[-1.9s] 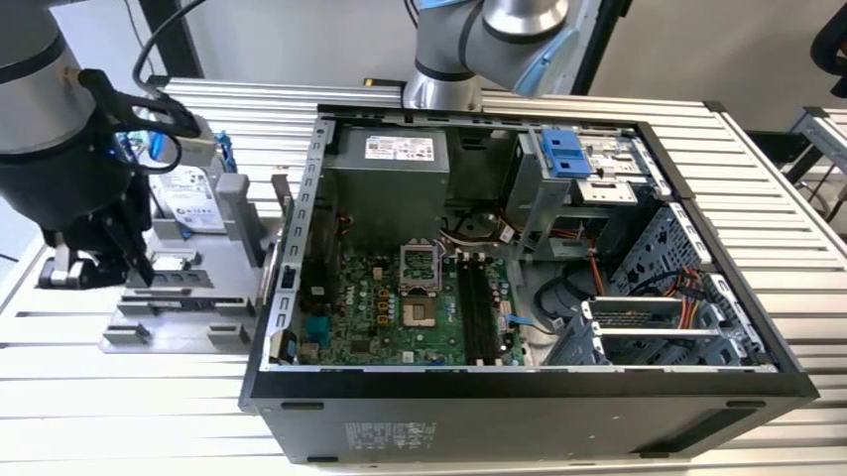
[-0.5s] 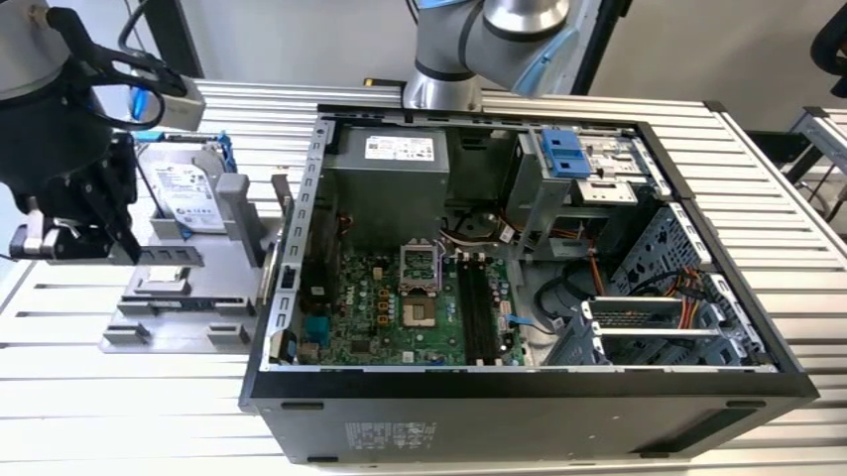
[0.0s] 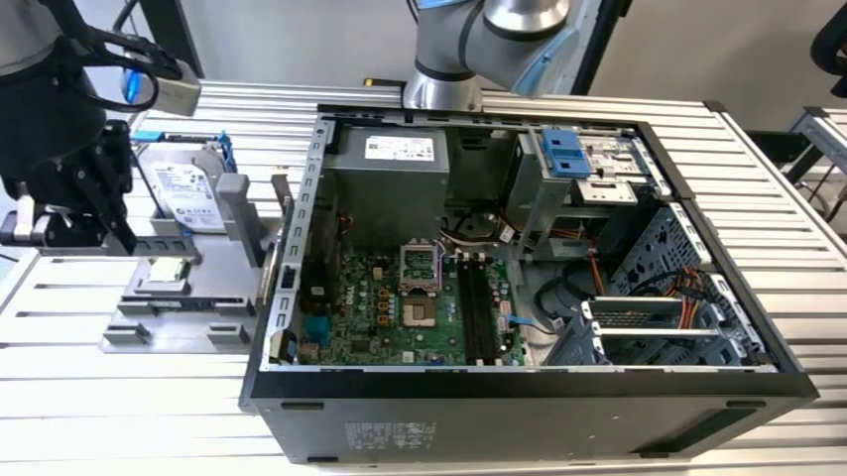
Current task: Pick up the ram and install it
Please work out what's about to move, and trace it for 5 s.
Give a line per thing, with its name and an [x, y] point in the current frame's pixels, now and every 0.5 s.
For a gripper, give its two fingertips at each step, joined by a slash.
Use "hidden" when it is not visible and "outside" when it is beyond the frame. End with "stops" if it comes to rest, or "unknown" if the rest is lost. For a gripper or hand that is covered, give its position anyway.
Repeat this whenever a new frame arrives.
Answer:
blue RAM stick: [116, 246] [111, 236] [106, 225] [101, 215] [96, 206] [92, 197] [98, 196] [106, 196] [115, 196] [123, 196] [136, 196]
gripper: [123, 248]/[123, 248] [116, 236]/[116, 236] [109, 225]/[109, 225] [106, 217]/[106, 217] [103, 207]/[103, 207] [98, 197]/[98, 197] [98, 196]/[98, 196] [99, 195]/[99, 195] [111, 196]/[111, 196] [127, 196]/[127, 196] [145, 196]/[145, 196]

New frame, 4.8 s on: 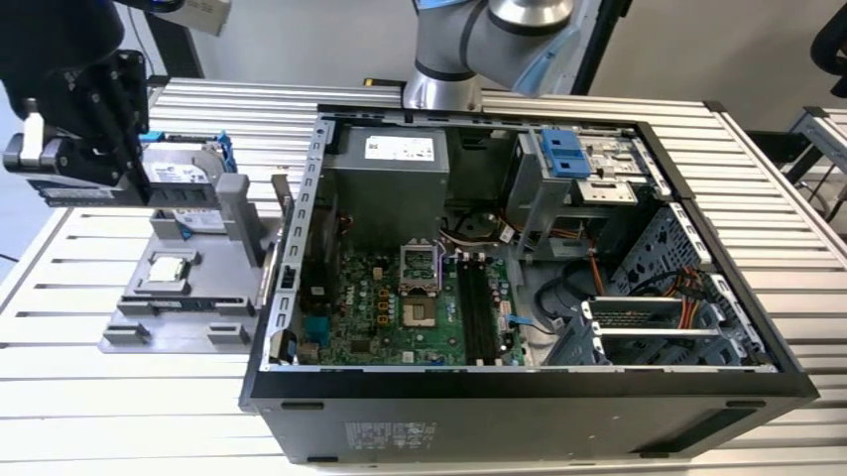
blue RAM stick: [128, 196] [147, 196] [166, 196] [182, 196] [199, 196] [215, 196] [232, 196] [249, 196] [267, 197] [284, 197] [290, 197]
gripper: [138, 196]/[138, 196] [156, 196]/[156, 196] [175, 196]/[175, 196] [194, 197]/[194, 197] [209, 197]/[209, 197] [225, 197]/[225, 197] [243, 198]/[243, 198] [263, 198]/[263, 198] [282, 198]/[282, 198] [295, 199]/[295, 199] [302, 199]/[302, 199]

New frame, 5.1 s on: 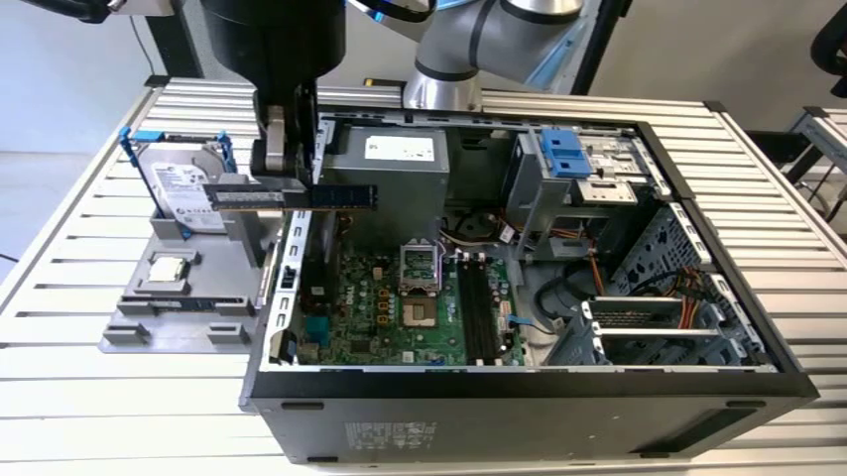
blue RAM stick: [291, 197] [291, 197] [291, 197] [295, 197] [299, 197] [303, 197] [309, 197] [319, 196] [329, 196] [340, 196] [350, 196]
gripper: [302, 199]/[302, 199] [302, 199]/[302, 199] [303, 199]/[303, 199] [305, 199]/[305, 199] [309, 199]/[309, 199] [314, 199]/[314, 199] [320, 198]/[320, 198] [329, 198]/[329, 198] [338, 198]/[338, 198] [347, 198]/[347, 198] [358, 199]/[358, 199]

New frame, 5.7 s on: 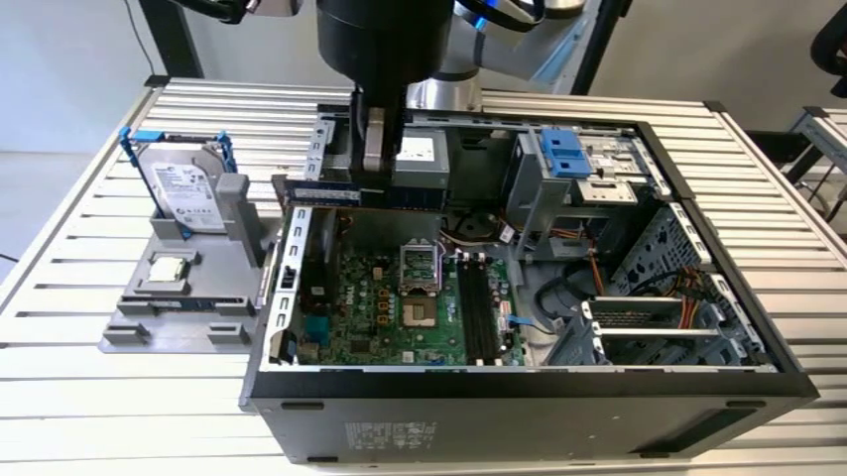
blue RAM stick: [365, 196] [380, 196] [391, 197] [402, 197] [412, 197] [421, 197] [429, 197] [445, 197] [464, 197] [478, 197] [492, 197]
gripper: [375, 199]/[375, 199] [387, 199]/[387, 199] [398, 199]/[398, 199] [409, 199]/[409, 199] [418, 199]/[418, 199] [427, 199]/[427, 199] [436, 199]/[436, 199] [445, 199]/[445, 199] [470, 199]/[470, 199] [482, 199]/[482, 199] [497, 199]/[497, 199]

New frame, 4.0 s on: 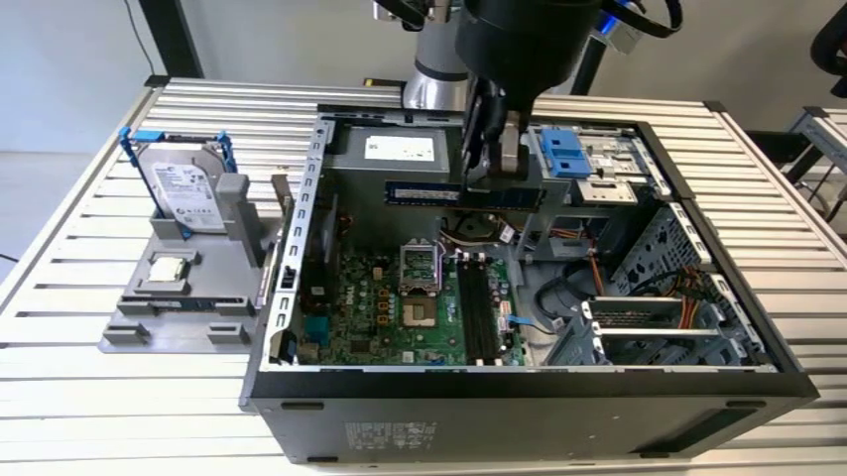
blue RAM stick: [464, 197] [478, 197] [492, 197] [507, 197] [529, 197] [537, 194] [540, 189] [536, 177] [532, 164] stops
gripper: [470, 199]/[470, 199] [482, 199]/[482, 199] [497, 199]/[497, 199] [513, 200]/[513, 200] [531, 200]/[531, 200] [543, 200]/[543, 200] [542, 191]/[542, 191] [537, 176]/[537, 176] [534, 166]/[534, 166] stops

